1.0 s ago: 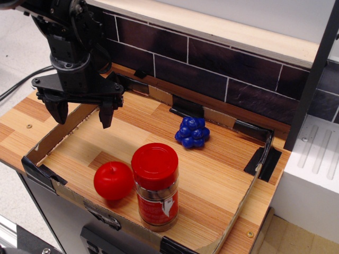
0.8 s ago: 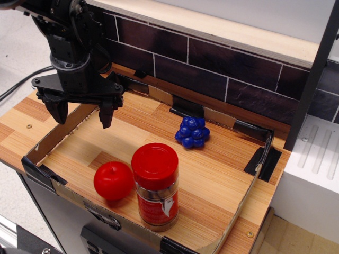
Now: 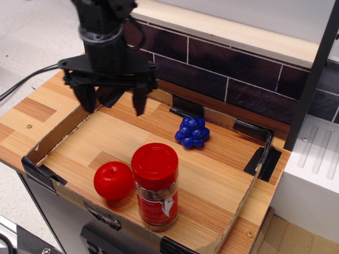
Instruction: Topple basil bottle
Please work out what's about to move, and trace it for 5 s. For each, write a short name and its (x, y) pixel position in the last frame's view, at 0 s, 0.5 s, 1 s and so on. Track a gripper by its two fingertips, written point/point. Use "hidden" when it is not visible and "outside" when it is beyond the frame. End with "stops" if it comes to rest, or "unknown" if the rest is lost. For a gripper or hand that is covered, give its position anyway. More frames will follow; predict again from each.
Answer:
red-capped basil bottle: (156, 186) (156, 186) (156, 186) (156, 187) (156, 188) (157, 188) (165, 185) (173, 184) (180, 192) (192, 198) (193, 199)
black gripper: (90, 112)/(139, 115) (118, 120)/(168, 130) (134, 133)/(182, 150) (136, 151)/(184, 171) (132, 166)/(179, 189) (128, 174)/(174, 203) (139, 166)/(186, 190) (154, 163)/(200, 186) (169, 169)/(210, 192) (185, 173)/(226, 195) (181, 175)/(225, 196)

